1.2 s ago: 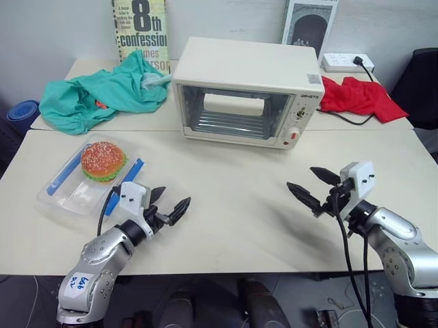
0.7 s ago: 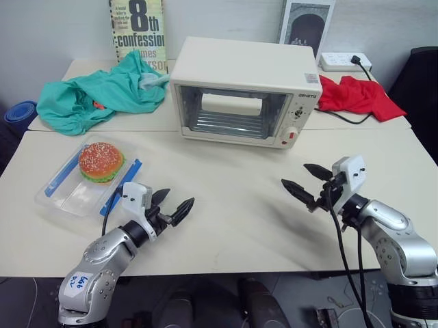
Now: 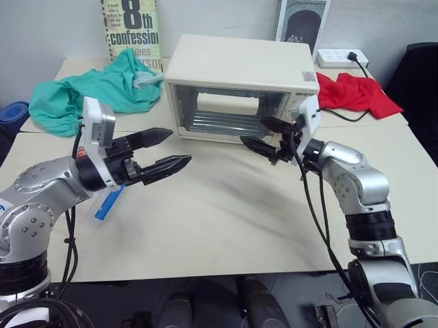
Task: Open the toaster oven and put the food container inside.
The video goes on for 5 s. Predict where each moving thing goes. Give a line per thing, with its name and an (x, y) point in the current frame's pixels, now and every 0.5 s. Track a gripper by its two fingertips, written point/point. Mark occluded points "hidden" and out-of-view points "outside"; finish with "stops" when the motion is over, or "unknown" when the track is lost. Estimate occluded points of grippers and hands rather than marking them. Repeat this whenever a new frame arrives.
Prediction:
glass toaster oven door with white handle: (227, 114) (223, 119) (220, 130) (218, 145) (223, 156) (223, 164) stops
clear food container with blue clips: (81, 181) (78, 182) (76, 182) (77, 181) (83, 179) (87, 176) (89, 175) (91, 175) (91, 176) (93, 178) (122, 169)
toy sesame hamburger: (94, 165) (91, 165) (90, 165) (90, 164) (96, 163) (100, 161) (102, 160) (104, 160) (104, 160) (109, 163) (143, 160)
left gripper: (173, 132)/(192, 157) (173, 123)/(192, 146) (181, 108)/(195, 122) (194, 114)/(200, 117) (201, 147)/(205, 151) (207, 165)/(211, 168) (120, 180)/(143, 182) (63, 190)/(85, 192) (61, 194)/(66, 196) (67, 191)/(73, 195) (88, 171)/(94, 174)
right gripper: (260, 120)/(240, 137) (248, 121)/(231, 143) (240, 137)/(224, 160) (248, 158)/(232, 181) (270, 172)/(256, 199) (282, 172)/(272, 205) (263, 165)/(261, 198) (250, 159)/(254, 192) (249, 158)/(252, 191) (254, 159)/(254, 192) (266, 159)/(263, 191)

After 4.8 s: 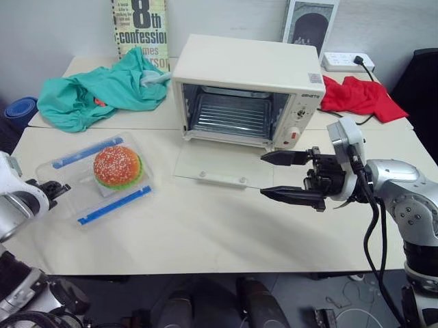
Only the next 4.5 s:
glass toaster oven door with white handle: (225, 164) (229, 164) (225, 164) (224, 165) (226, 165) (226, 165) (225, 165) (224, 159) (223, 145) (223, 131)
clear food container with blue clips: (96, 179) (162, 155) (224, 137) (228, 152) (230, 152) (231, 142) (231, 118) (230, 107) (228, 107) (226, 107)
toy sesame hamburger: (118, 167) (180, 149) (242, 135) (246, 148) (247, 148) (247, 141) (249, 115) (247, 101) (244, 102) (241, 102)
left gripper: (63, 184)/(70, 187) (127, 150)/(130, 154) (189, 128)/(191, 132) (203, 121)/(207, 126) (177, 109)/(181, 113) (206, 149)/(210, 152) (215, 134)/(219, 137) (207, 115)/(212, 122) (186, 112)/(194, 131) (166, 109)/(177, 140)
right gripper: (260, 158)/(259, 191) (275, 161)/(269, 192) (289, 166)/(277, 196) (294, 167)/(279, 194) (286, 178)/(279, 192) (259, 171)/(257, 177) (254, 142)/(252, 145) (261, 125)/(260, 128) (269, 132)/(267, 135) (278, 139)/(275, 143)

